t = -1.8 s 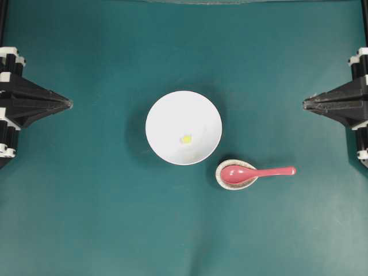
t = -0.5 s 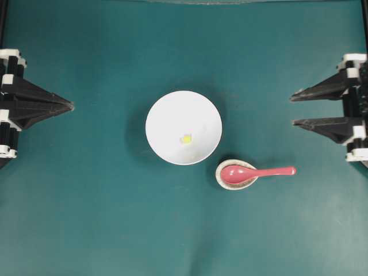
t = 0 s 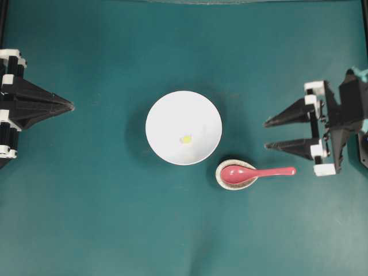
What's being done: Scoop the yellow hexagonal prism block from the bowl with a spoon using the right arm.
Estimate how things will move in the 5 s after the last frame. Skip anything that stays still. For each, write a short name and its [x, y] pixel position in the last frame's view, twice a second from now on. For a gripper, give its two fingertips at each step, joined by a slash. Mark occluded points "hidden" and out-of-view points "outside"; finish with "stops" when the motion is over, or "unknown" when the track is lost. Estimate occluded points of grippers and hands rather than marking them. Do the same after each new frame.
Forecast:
robot's right gripper: [272, 152]/[268, 116] [278, 168]/[272, 135] [282, 179]/[275, 147] [276, 183]/[270, 152] [273, 186]/[267, 155] [271, 187]/[265, 157] [272, 187]/[266, 158] [268, 186]/[262, 160] [267, 182]/[263, 157] stops

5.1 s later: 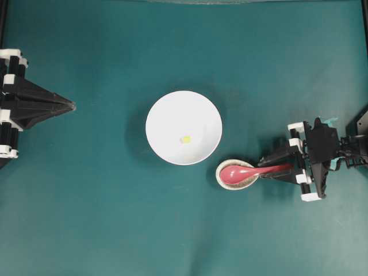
robot's right gripper: [267, 182]/[263, 157] [266, 179]/[263, 160] [269, 180]/[265, 161] [268, 181]/[264, 163] [267, 178]/[265, 163] [270, 185]/[265, 156] [270, 185]/[265, 155] [271, 176]/[268, 146] [269, 182]/[265, 152] [268, 184]/[265, 154] [266, 185]/[264, 155]

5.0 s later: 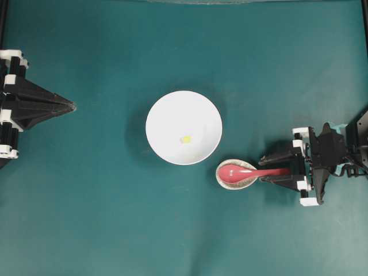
red spoon: [251, 173] [251, 173] [251, 173] [251, 173] [251, 173] [251, 173] [250, 170] [243, 152] [234, 138] [226, 131] [217, 131]
robot's right gripper: [266, 185]/[264, 155] [267, 185]/[264, 156] [268, 187]/[265, 158] [268, 184]/[265, 161] [268, 184]/[265, 161] [268, 182]/[265, 163] [270, 181]/[267, 160] [261, 161]/[260, 140] [250, 145]/[251, 125] [242, 136]/[244, 117] [225, 138]/[228, 119]

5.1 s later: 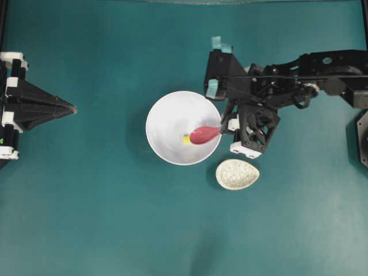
red spoon: [214, 132] [213, 132] [211, 132] [202, 133] [193, 132] [184, 128] [182, 123] [191, 123] [207, 125] [212, 127] [210, 129]
yellow hexagonal prism block: [186, 139] [186, 139] [186, 139] [178, 136] [170, 131] [170, 123] [179, 128] hidden [185, 133] stops
robot's right gripper: [224, 139]/[227, 120] [223, 138]/[226, 119] [221, 139]/[224, 120] [212, 140]/[214, 122] [199, 137]/[202, 119] [190, 132]/[192, 113] [187, 130]/[190, 111] [198, 127]/[201, 106] [218, 131]/[221, 111] [218, 133]/[222, 114] [215, 134]/[218, 116]

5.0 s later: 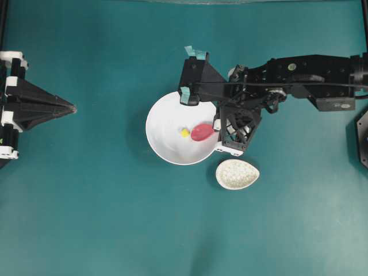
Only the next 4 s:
red spoon: [210, 129] [196, 128] [183, 122] [180, 121] [183, 119] [188, 118] [193, 104] [196, 96] [198, 94]
yellow hexagonal prism block: [185, 133] [173, 129] [159, 124] [156, 122] [159, 121] [163, 118] [169, 103] [175, 95] [178, 93]
robot's right gripper: [215, 134]/[219, 115] [201, 132]/[204, 114] [189, 127]/[193, 108] [186, 126]/[190, 107] [187, 125]/[191, 106] [197, 124]/[201, 105] [208, 114]/[211, 93] [220, 104]/[223, 82] [221, 104]/[223, 82]

